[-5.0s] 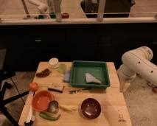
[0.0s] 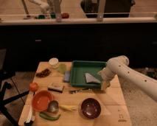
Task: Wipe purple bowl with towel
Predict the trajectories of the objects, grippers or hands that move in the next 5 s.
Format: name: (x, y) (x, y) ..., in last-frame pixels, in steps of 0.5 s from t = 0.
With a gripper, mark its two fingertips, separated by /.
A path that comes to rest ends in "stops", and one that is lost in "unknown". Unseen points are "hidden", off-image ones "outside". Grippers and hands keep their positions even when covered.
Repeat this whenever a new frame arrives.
robot's right gripper: (102, 89)/(97, 74) (101, 90)/(96, 75) (101, 89)/(96, 75) (100, 87)/(97, 72) (99, 84)/(97, 68) (97, 82)/(95, 66) (95, 82)/(92, 66) (93, 81)/(90, 66) (92, 82)/(88, 67) (92, 83)/(88, 68) (92, 83)/(88, 69)

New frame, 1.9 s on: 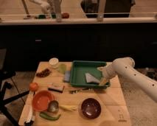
gray folded towel: (92, 79) (92, 79) (92, 79) (92, 79) (92, 79) (92, 79) (92, 79) (92, 80) (93, 81) (93, 82) (94, 82)
robot's right gripper: (100, 85)/(97, 69) (97, 82)/(96, 67) (95, 82)/(93, 66) (93, 81)/(90, 66) (92, 81)/(88, 66) (92, 82)/(88, 68) (92, 83)/(88, 69) (92, 84)/(88, 70) (93, 86)/(90, 72) (94, 87)/(90, 74) (93, 85)/(91, 78)

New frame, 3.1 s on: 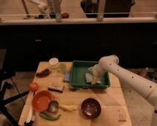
gray folded towel: (92, 79) (92, 80) (93, 81) (93, 82) (94, 83) (94, 83) (95, 84) (95, 85) (96, 86) (96, 87) (97, 88)
robot's right gripper: (92, 83)/(88, 69) (93, 85)/(89, 71) (94, 86)/(90, 72) (94, 87)/(90, 74) (93, 85)/(91, 79) (94, 81)/(93, 80) (95, 81)/(94, 79) (96, 81)/(96, 80) (98, 83)/(97, 82) (99, 86)/(99, 84) (100, 89)/(100, 87)

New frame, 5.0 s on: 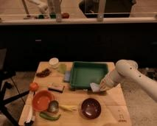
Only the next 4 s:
gray folded towel: (97, 88) (96, 90) (95, 92) (93, 94) (92, 96) (91, 98) (90, 100) (89, 102) (88, 104)
robot's right gripper: (100, 89)/(100, 87) (100, 92)/(99, 90) (99, 97)/(99, 95) (98, 101)/(97, 99) (95, 104)/(94, 102) (93, 105)/(92, 103) (92, 105)/(91, 103) stops

